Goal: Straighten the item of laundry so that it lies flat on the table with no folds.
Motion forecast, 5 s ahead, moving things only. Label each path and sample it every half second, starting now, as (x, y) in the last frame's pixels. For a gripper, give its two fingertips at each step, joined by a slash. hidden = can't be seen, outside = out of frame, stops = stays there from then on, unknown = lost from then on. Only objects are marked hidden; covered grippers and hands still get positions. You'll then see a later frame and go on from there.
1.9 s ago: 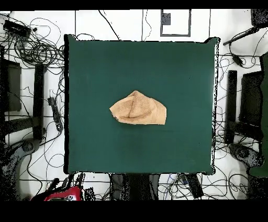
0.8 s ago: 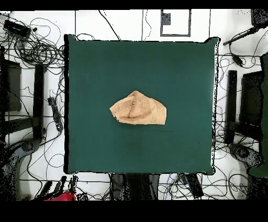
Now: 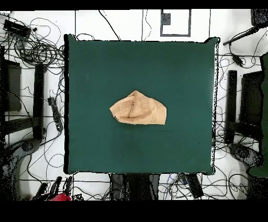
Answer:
gripper: (56, 183)/(68, 178) (55, 178)/(67, 174) (57, 176)/(68, 172) (68, 167)/(80, 164) (81, 160)/(93, 158) (89, 158)/(100, 157) (93, 157)/(105, 156) (98, 154)/(109, 153) (102, 148)/(112, 147) (102, 135)/(113, 134) (103, 132)/(114, 131)

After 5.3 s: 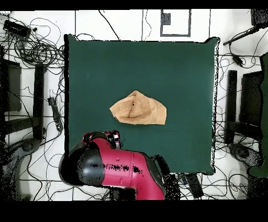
gripper: (103, 132)/(114, 131) (106, 131)/(117, 131) (108, 133)/(118, 132) (110, 133)/(120, 133) (115, 130)/(125, 130) (115, 144)/(123, 144) (112, 161)/(121, 160) (112, 162)/(121, 162) (112, 159)/(120, 159) (110, 150)/(119, 149) (110, 138)/(119, 138)

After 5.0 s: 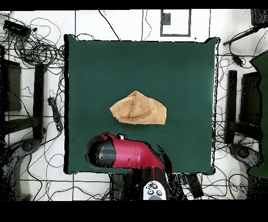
gripper: (110, 137)/(119, 136) (108, 129)/(118, 128) (110, 123)/(119, 122) (110, 125)/(119, 124) (110, 125)/(119, 125) (111, 129)/(119, 129) (112, 132)/(120, 131) (112, 132)/(120, 131) (113, 132)/(121, 131) (121, 126)/(129, 126) (122, 123)/(131, 123)

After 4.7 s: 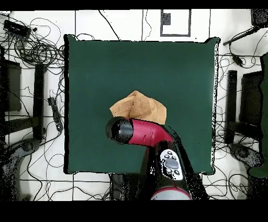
gripper: (122, 124)/(130, 124) (122, 123)/(131, 123) (124, 123)/(132, 123) (124, 123)/(132, 123) (124, 123)/(132, 123) (125, 113)/(134, 113) (129, 99)/(137, 99) (129, 97)/(137, 98) stops

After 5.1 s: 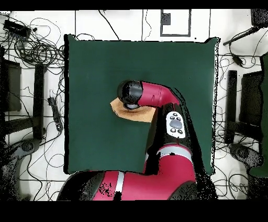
gripper: (129, 97)/(137, 97) (129, 97)/(137, 97) (129, 97)/(137, 97) (131, 97)/(139, 97) (133, 95)/(141, 96) (133, 95)/(141, 96) (133, 95)/(141, 96) (137, 103)/(146, 104) (150, 117)/(158, 117) (147, 121)/(155, 121) (144, 122)/(152, 122)

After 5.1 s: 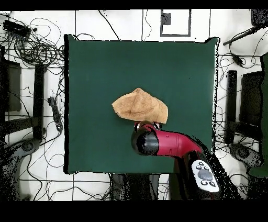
gripper: (143, 124)/(152, 123) (143, 126)/(152, 126) (146, 111)/(155, 111) (144, 106)/(153, 106) (143, 104)/(152, 104) (143, 104)/(153, 104) (143, 104)/(153, 104) (143, 104)/(152, 104) (143, 101)/(153, 101) (141, 95)/(151, 95) (140, 95)/(150, 95)

